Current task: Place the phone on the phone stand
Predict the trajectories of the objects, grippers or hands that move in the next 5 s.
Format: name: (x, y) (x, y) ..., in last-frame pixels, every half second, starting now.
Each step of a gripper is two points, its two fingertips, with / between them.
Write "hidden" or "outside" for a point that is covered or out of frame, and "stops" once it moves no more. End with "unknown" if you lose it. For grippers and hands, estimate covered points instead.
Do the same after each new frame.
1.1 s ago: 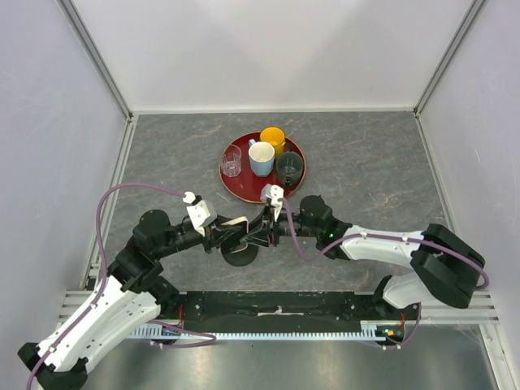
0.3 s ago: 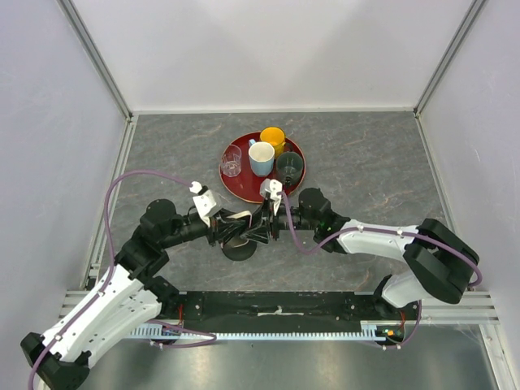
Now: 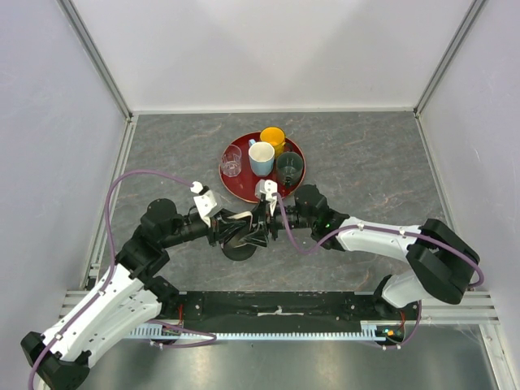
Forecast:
phone in a light case: (237, 230) (235, 226) (245, 214) (256, 208) (260, 207) (260, 208) (260, 208) (259, 207) (256, 208) (252, 209) (248, 210)
black phone stand: (238, 241) (237, 240) (247, 231) (257, 225) (261, 223) (262, 223) (262, 223) (262, 223) (259, 223) stops
robot's left gripper: (244, 218)/(245, 220) (228, 199)/(242, 219) (216, 213)/(230, 223) (231, 224)/(242, 233) (241, 223)/(251, 232) (247, 224)/(255, 232) (250, 225)/(250, 225) (245, 222)/(250, 225) (234, 205)/(235, 206) (233, 210)/(233, 210) (239, 215)/(239, 215)
robot's right gripper: (239, 239)/(241, 223) (238, 228)/(239, 222) (246, 219)/(248, 213) (263, 209)/(265, 204) (264, 213)/(266, 207) (263, 212)/(265, 206) (264, 212)/(265, 206) (263, 211)/(265, 205) (259, 213)/(260, 207) (258, 213)/(260, 207) (253, 215)/(255, 209)

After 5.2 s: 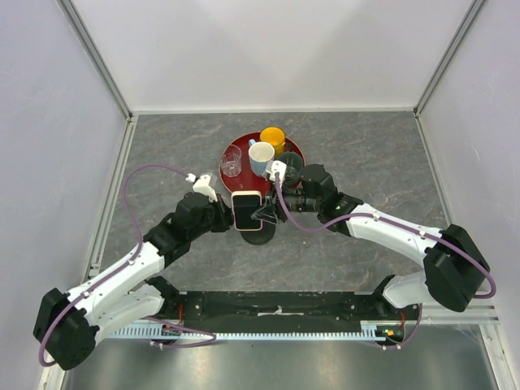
phone in a light case: (247, 210) (245, 214) (243, 214) (245, 214) (245, 214) (251, 211) (277, 194) (327, 157) (336, 120) (336, 115) (336, 115)
black phone stand: (255, 225) (252, 228) (249, 228) (249, 227) (249, 227) (255, 224) (286, 211) (338, 178) (334, 143) (335, 135) (335, 135)
robot's left gripper: (238, 216)/(238, 216) (211, 222)/(227, 221) (203, 207)/(220, 209) (200, 206)/(217, 211) (200, 209)/(216, 216) (195, 214)/(211, 223) (196, 217)/(210, 229) (204, 217)/(217, 229) (215, 209)/(231, 220) (230, 202)/(244, 211) (235, 199)/(250, 208)
robot's right gripper: (252, 215)/(254, 209) (250, 219)/(252, 212) (248, 218)/(250, 212) (246, 221)/(254, 202) (244, 205)/(251, 184) (243, 207)/(244, 202) (264, 194)/(266, 192) (331, 146)/(333, 145) (341, 112)/(342, 111) (338, 107)/(339, 106) (335, 109)/(345, 98)

